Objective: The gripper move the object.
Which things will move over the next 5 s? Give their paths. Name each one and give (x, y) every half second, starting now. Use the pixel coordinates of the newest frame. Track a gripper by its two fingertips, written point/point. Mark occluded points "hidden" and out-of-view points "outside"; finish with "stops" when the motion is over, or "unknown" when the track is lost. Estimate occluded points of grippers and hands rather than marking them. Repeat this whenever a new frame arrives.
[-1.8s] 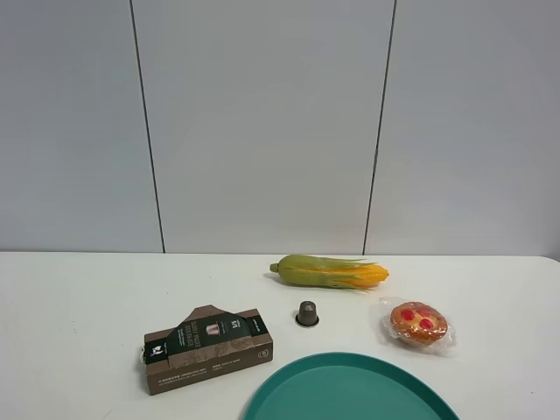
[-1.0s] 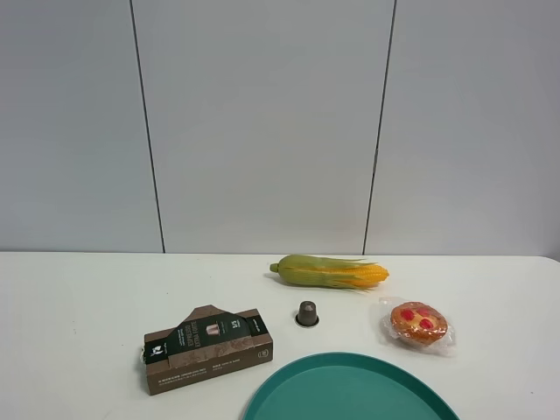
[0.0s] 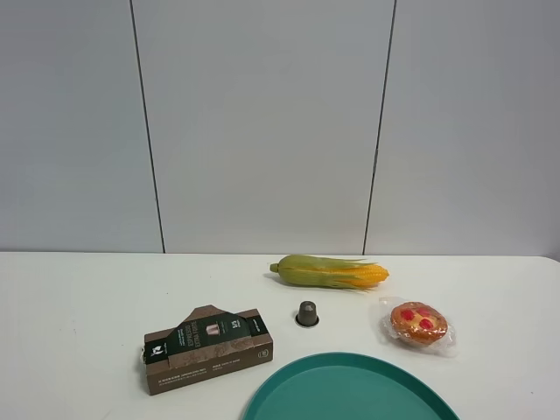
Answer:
black robot gripper: outside outside (157, 297)/(161, 234) (171, 317)/(171, 264) (188, 340)/(183, 296) (201, 357)/(191, 312) (209, 374)/(197, 325) (216, 387)/(203, 336) (219, 382)/(206, 339) (223, 377)/(210, 341) (224, 376)/(211, 341)

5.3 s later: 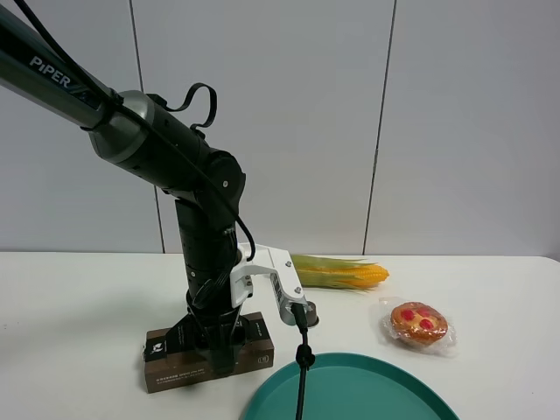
brown coffee capsule box: (209, 352) (202, 334) (257, 317) (293, 326) (313, 355) (334, 370) (335, 379) stops
black robot gripper: (224, 375)/(211, 341) (217, 357)/(207, 324) (273, 345)/(262, 308) (308, 357)/(299, 319) (326, 387)/(320, 349) (346, 402)/(340, 363) (349, 413)/(345, 372) (347, 408)/(343, 366) (330, 373)/(330, 331) (314, 338)/(317, 295) (224, 232)/(223, 196)

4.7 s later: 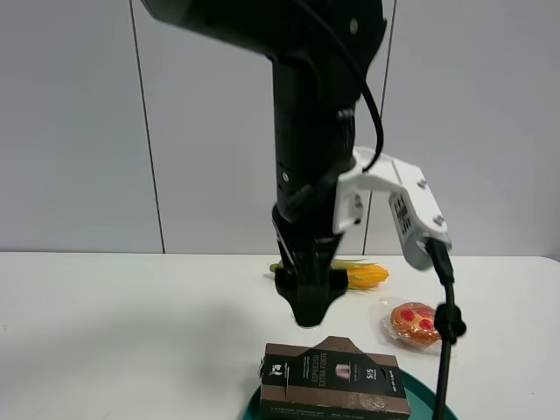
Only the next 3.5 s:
black robot gripper: (308, 325)/(312, 283) (177, 180)/(173, 148) outside outside outside outside outside outside

